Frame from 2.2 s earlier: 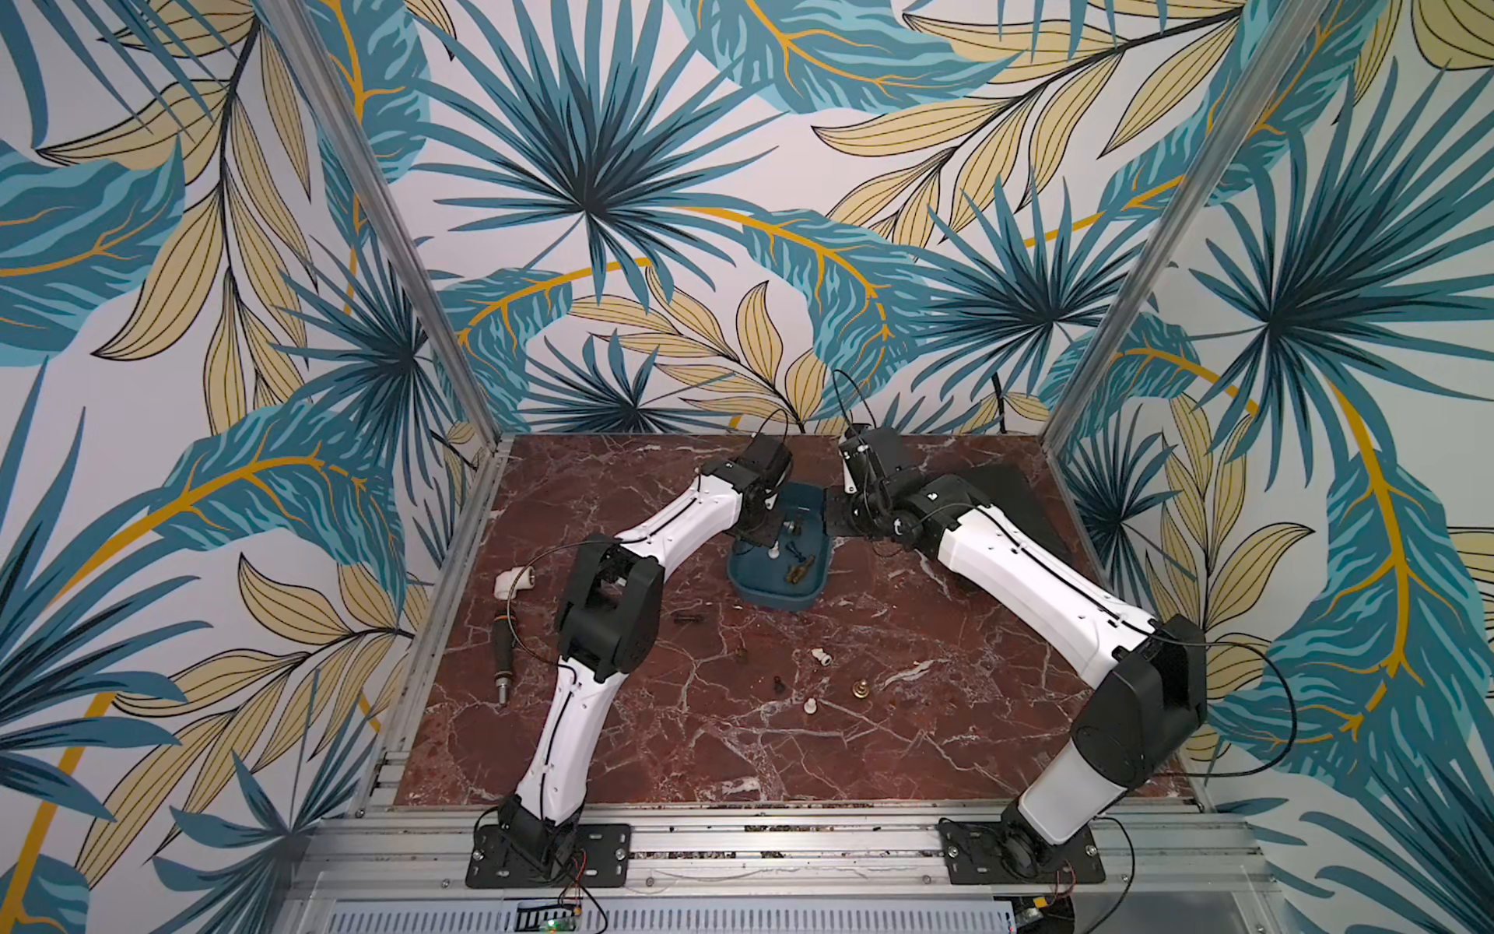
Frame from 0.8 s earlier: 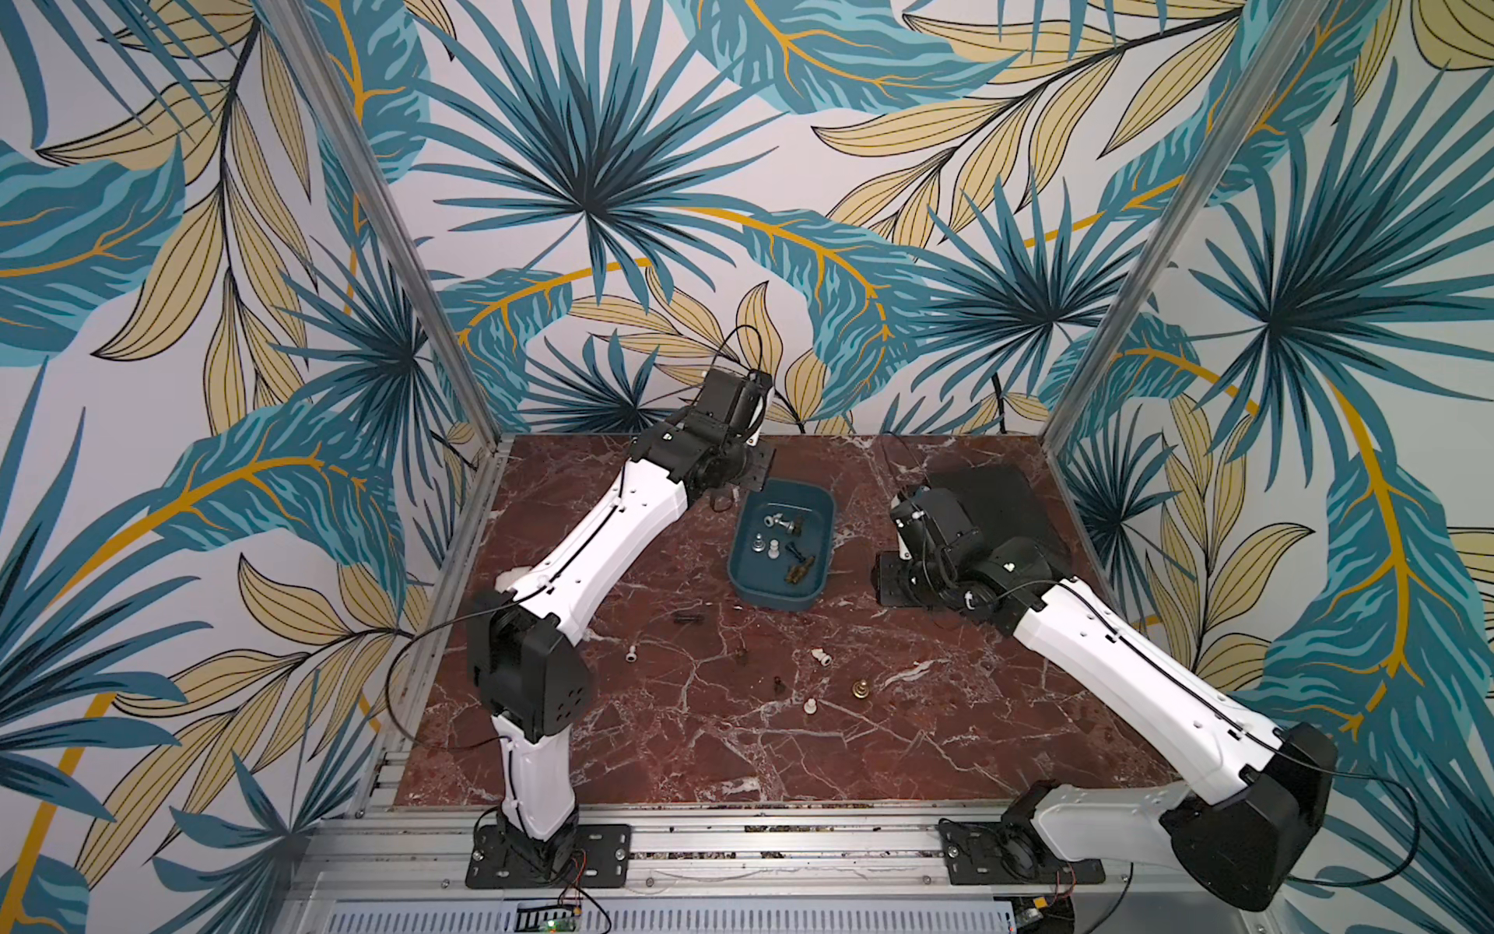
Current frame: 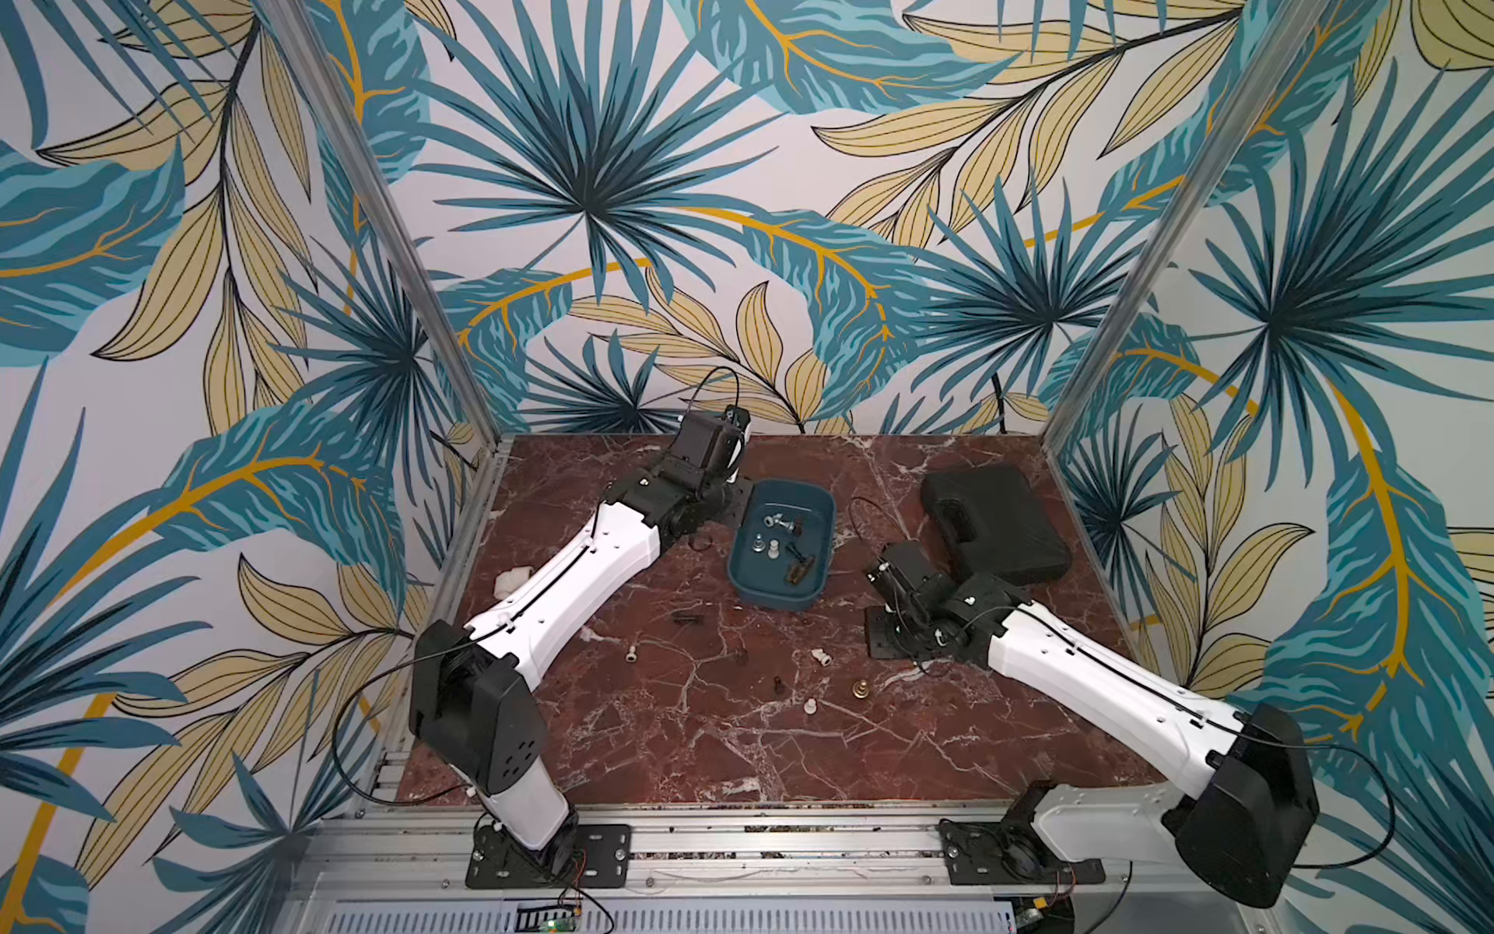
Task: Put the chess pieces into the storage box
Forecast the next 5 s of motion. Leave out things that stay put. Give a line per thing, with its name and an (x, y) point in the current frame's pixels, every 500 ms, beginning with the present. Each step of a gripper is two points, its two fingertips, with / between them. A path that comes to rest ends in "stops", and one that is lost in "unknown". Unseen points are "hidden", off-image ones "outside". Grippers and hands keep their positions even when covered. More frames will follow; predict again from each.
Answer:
gold chess piece: (861, 689) hidden hidden hidden hidden hidden hidden hidden hidden (801, 530) (801, 530)
robot's left gripper: (722, 484)/(741, 491) (719, 481)/(738, 487) (718, 484)/(738, 491) (719, 485)/(738, 492) (698, 484)/(718, 492) (668, 487)/(692, 495) (669, 486)/(693, 493) (672, 489)/(696, 497) (679, 497)/(702, 505) (718, 578)/(738, 587) (733, 634)/(749, 639)
robot's right gripper: (868, 637)/(892, 635) (858, 674)/(877, 672) (849, 682)/(864, 681) (866, 673)/(874, 672) (820, 558)/(828, 556) (789, 529)/(796, 528) (796, 522)/(803, 521) (798, 531)/(808, 530) (798, 533)/(811, 531) (823, 493)/(842, 491) (825, 509)/(844, 508)

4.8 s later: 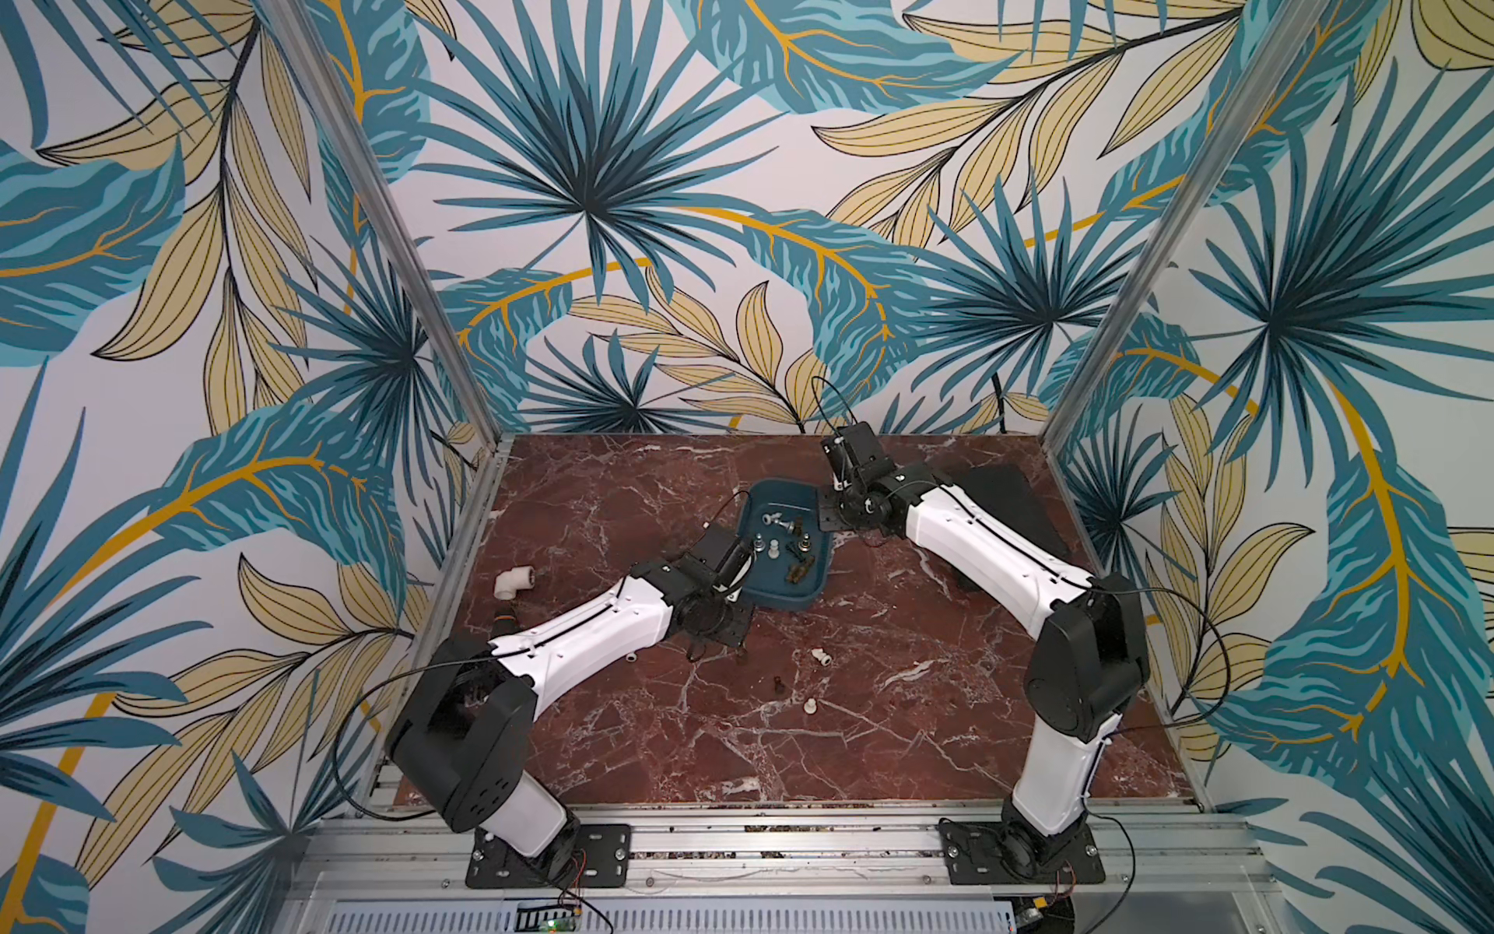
small dark chess piece: (740, 656) hidden hidden hidden hidden hidden hidden hidden (770, 586) stops
robot's left gripper: (727, 621)/(745, 627) (733, 645)/(747, 650) (734, 647)/(750, 653) (732, 656)/(749, 663) (734, 662)/(741, 666) (751, 561)/(759, 564) (764, 542)/(771, 545) (757, 557)/(764, 561) (754, 552)/(769, 559) (727, 495)/(745, 502) (719, 505)/(737, 511)
robot's right gripper: (825, 511)/(843, 509) (830, 506)/(848, 505) (829, 506)/(848, 504) (827, 506)/(846, 504) (827, 506)/(846, 504) (830, 498)/(849, 497) (838, 501)/(858, 499) (840, 500)/(859, 498) (847, 498)/(867, 496) (844, 595)/(863, 593) (800, 690)/(817, 687)

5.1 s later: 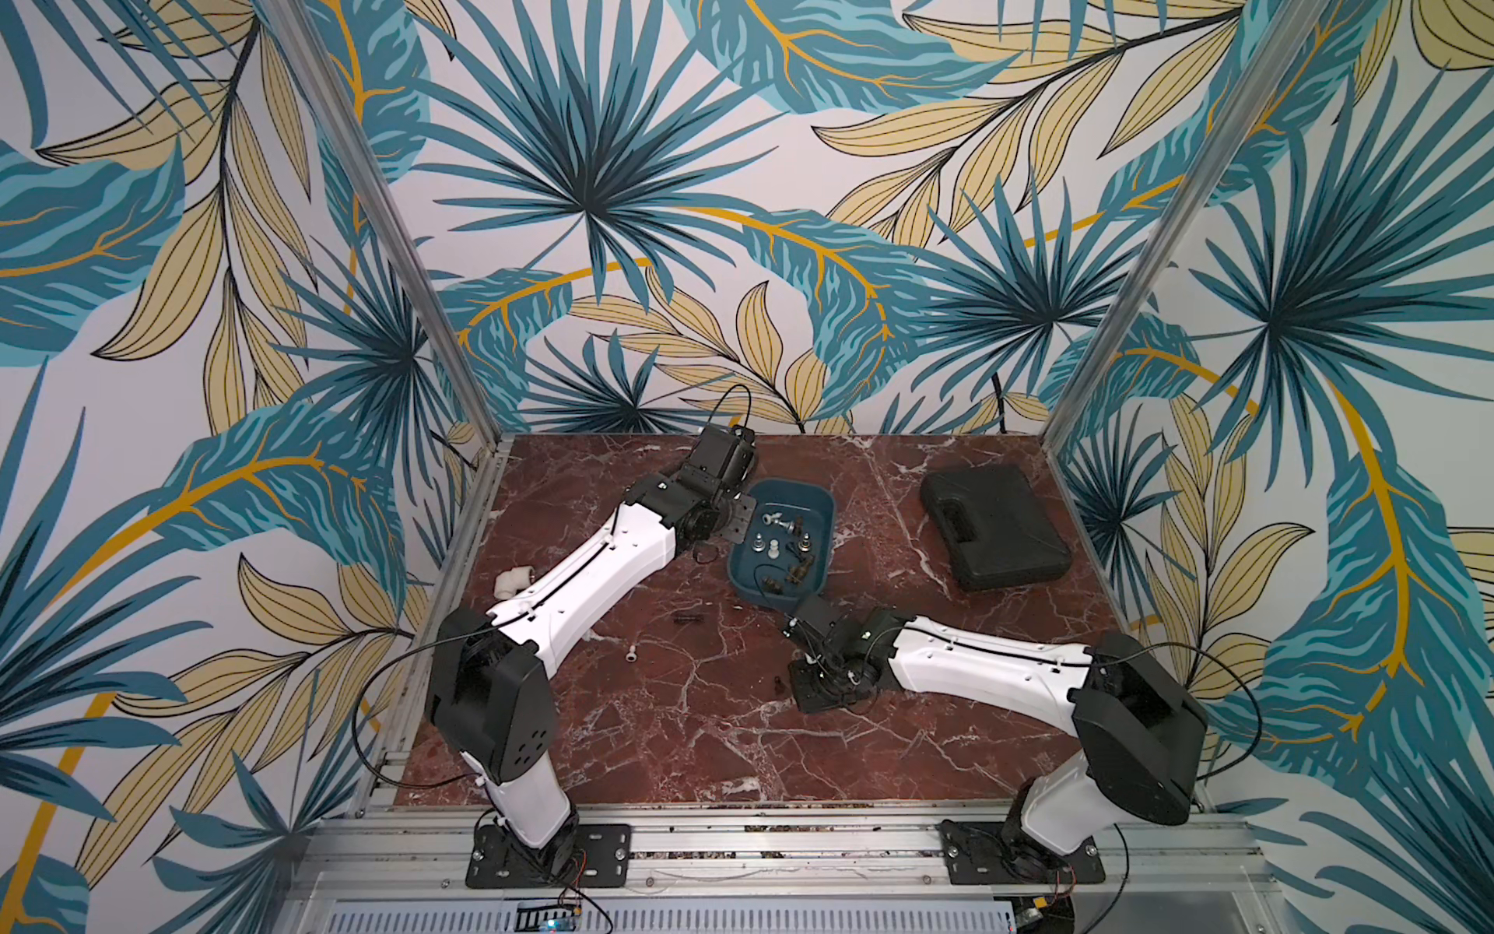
robot's left gripper: (719, 505)/(737, 511) (717, 504)/(735, 510) (713, 503)/(730, 509) (708, 492)/(726, 499) (682, 491)/(701, 496) (679, 490)/(698, 496) (678, 490)/(697, 496) (678, 502)/(697, 507) stops
robot's right gripper: (798, 698)/(815, 695) (802, 707)/(816, 704) (810, 708)/(817, 706) (811, 671)/(817, 669) (786, 552)/(792, 550) (790, 546)/(796, 545) (777, 552)/(791, 549) (801, 542)/(818, 539) (840, 603)/(857, 599) (824, 652)/(839, 647) (818, 657)/(832, 653)

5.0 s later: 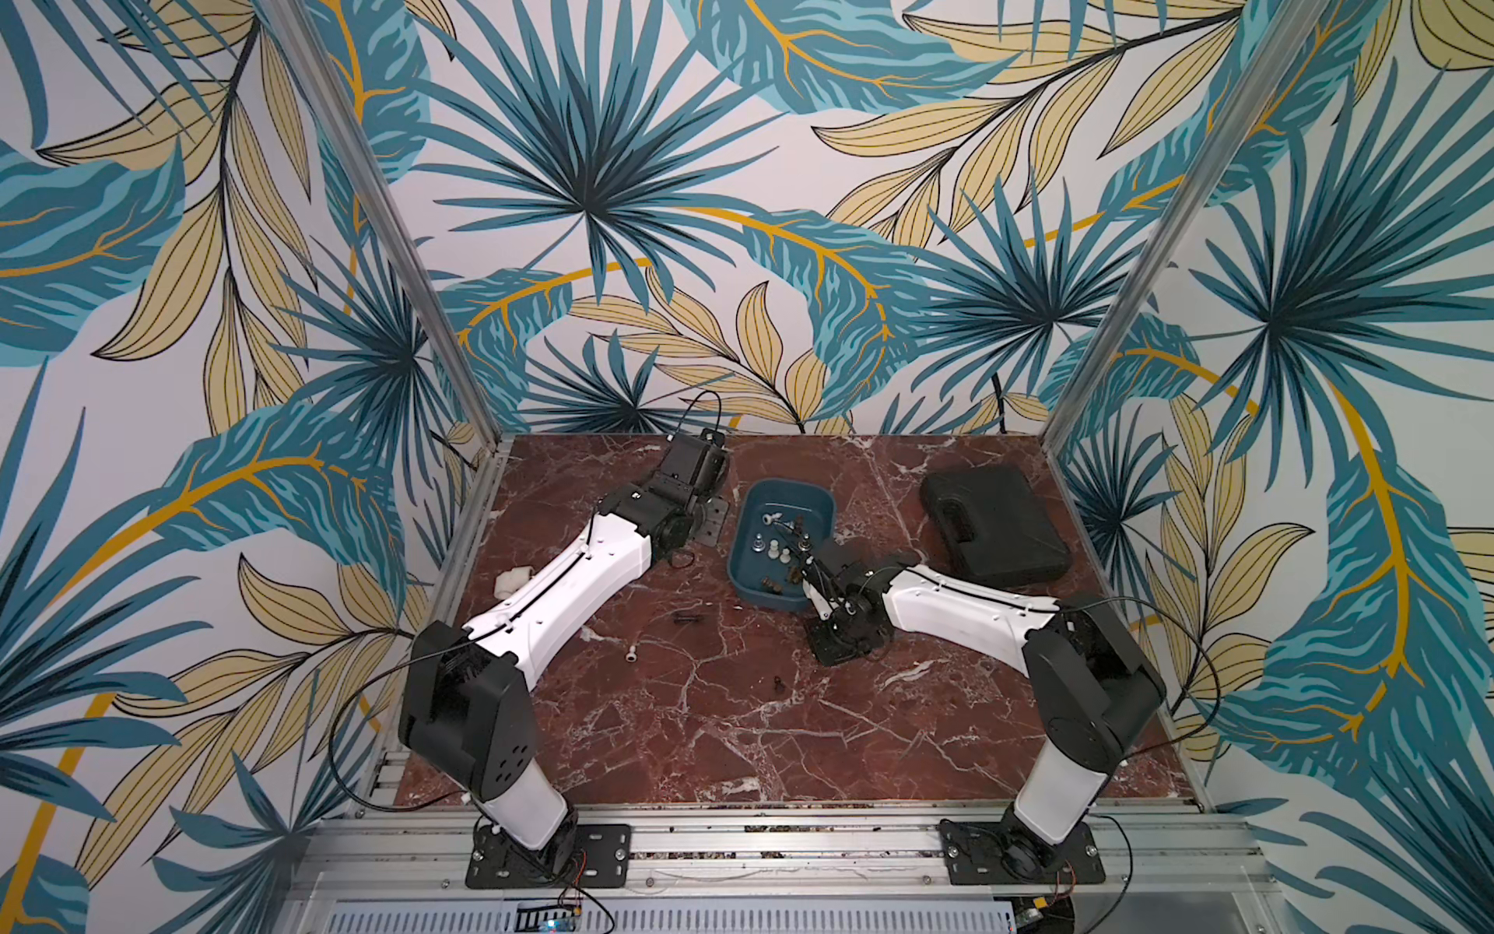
tall dark chess piece: (689, 616) (689, 616) (689, 616) (689, 616) (689, 616) (689, 616) (689, 616) hidden hidden (665, 635) (661, 658)
robot's left gripper: (688, 506)/(707, 512) (688, 506)/(706, 511) (686, 503)/(704, 509) (682, 498)/(701, 504) (678, 505)/(697, 511) (679, 504)/(698, 510) (682, 566)/(700, 571) (686, 605)/(705, 608) (682, 610)/(703, 616) (679, 612)/(700, 618) (660, 616)/(683, 616)
robot's right gripper: (818, 657)/(832, 653) (810, 660)/(824, 656) (813, 660)/(823, 657) (795, 602)/(805, 599) (760, 543)/(768, 542) (756, 534)/(770, 531) (770, 518)/(786, 516) (780, 523)/(797, 521) stops

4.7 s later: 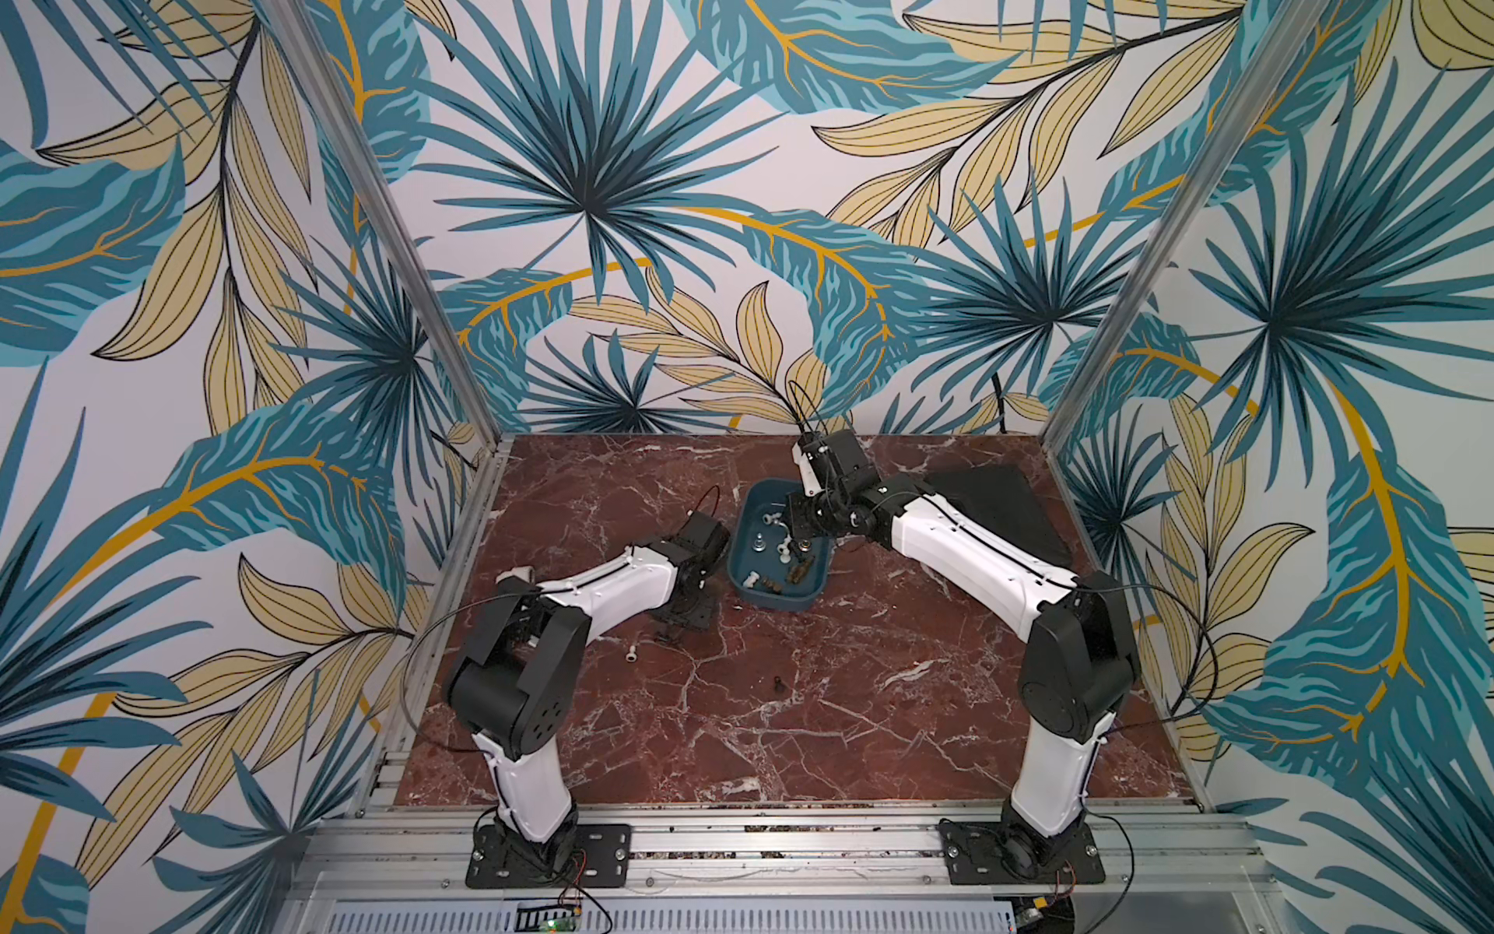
tall dark chess piece: (665, 635) (658, 673) (667, 712) (700, 752) (759, 762) hidden hidden hidden hidden hidden (847, 703)
robot's left gripper: (675, 612)/(695, 618) (649, 650)/(672, 648) (657, 690)/(681, 689) (678, 719)/(702, 722) (723, 751)/(747, 759) (740, 721)/(763, 730) (724, 641)/(746, 646) stops
robot's right gripper: (784, 517)/(801, 514) (783, 517)/(800, 514) (784, 521)/(800, 518) (783, 519)/(800, 517) (788, 513)/(804, 511) (822, 559)/(836, 557) (845, 681)/(862, 677) (832, 687)/(853, 681) (825, 671)/(850, 663) (825, 665)/(851, 657) (836, 682)/(859, 674)

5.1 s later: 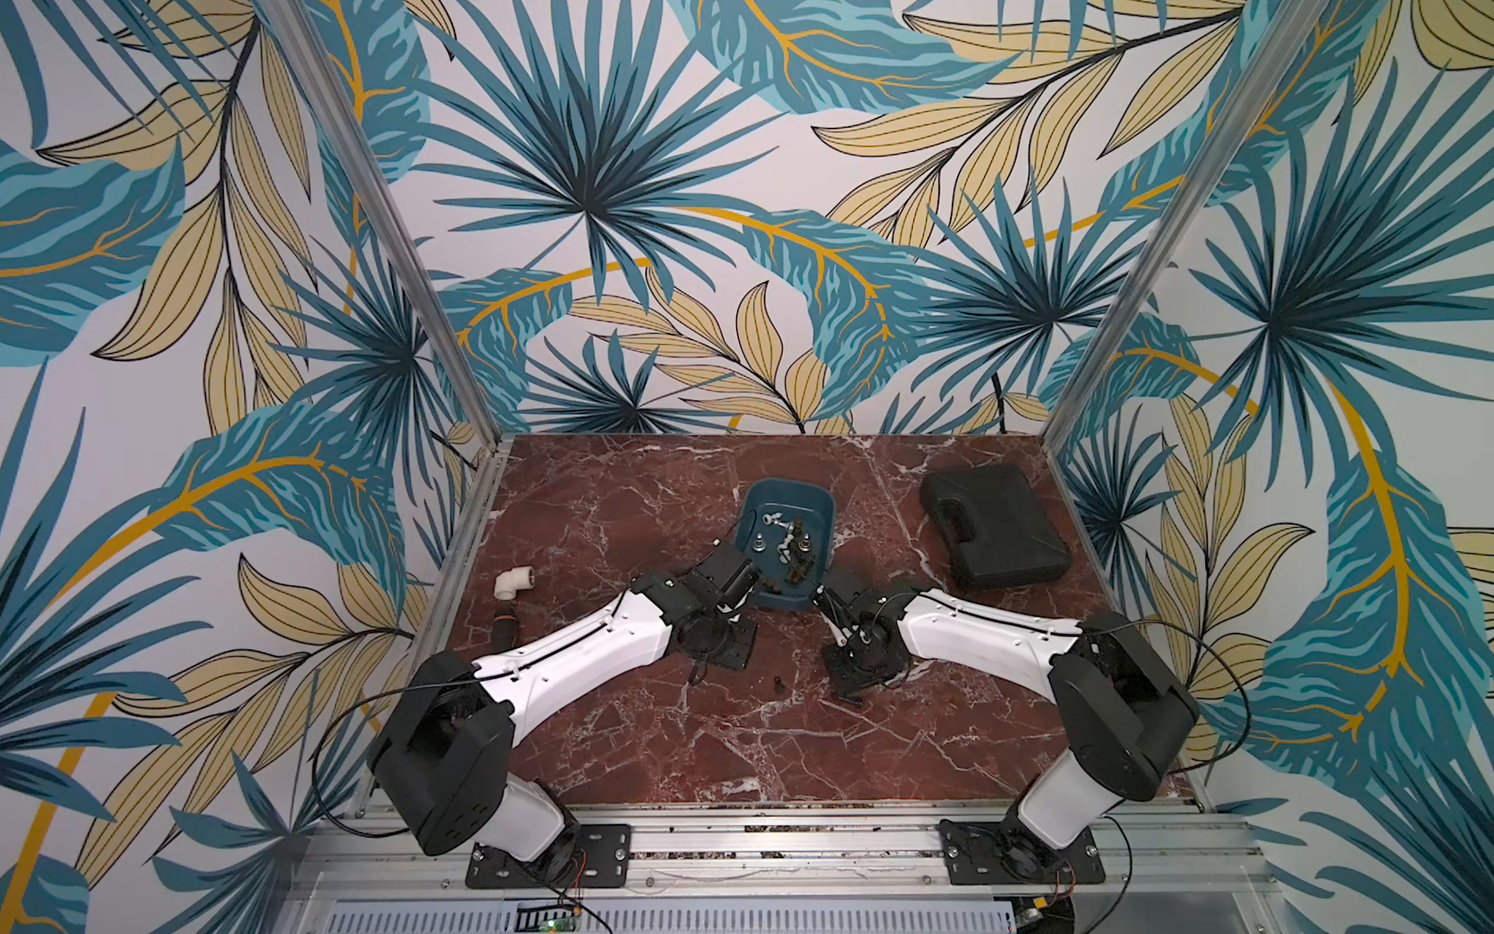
tall dark chess piece: (847, 703) (831, 735) (803, 763) (761, 776) (720, 774) (691, 765) (674, 759) hidden hidden (777, 570) (776, 570)
robot's left gripper: (725, 647)/(747, 652) (725, 647)/(747, 652) (711, 631)/(733, 636) (716, 683)/(740, 685) (721, 739)/(744, 742) (701, 750)/(723, 755) (676, 752)/(698, 757) (684, 750)/(689, 751) (760, 540)/(765, 541) (768, 554)/(786, 558) (681, 520)/(701, 520)
robot's right gripper: (836, 684)/(858, 676) (830, 713)/(851, 703) (812, 756)/(830, 740) (812, 726)/(833, 712) (825, 702)/(848, 691) (837, 682)/(861, 672) (840, 682)/(864, 672) (841, 677)/(864, 668) (848, 632)/(872, 627) (814, 650)/(836, 644) (772, 673)/(792, 666)

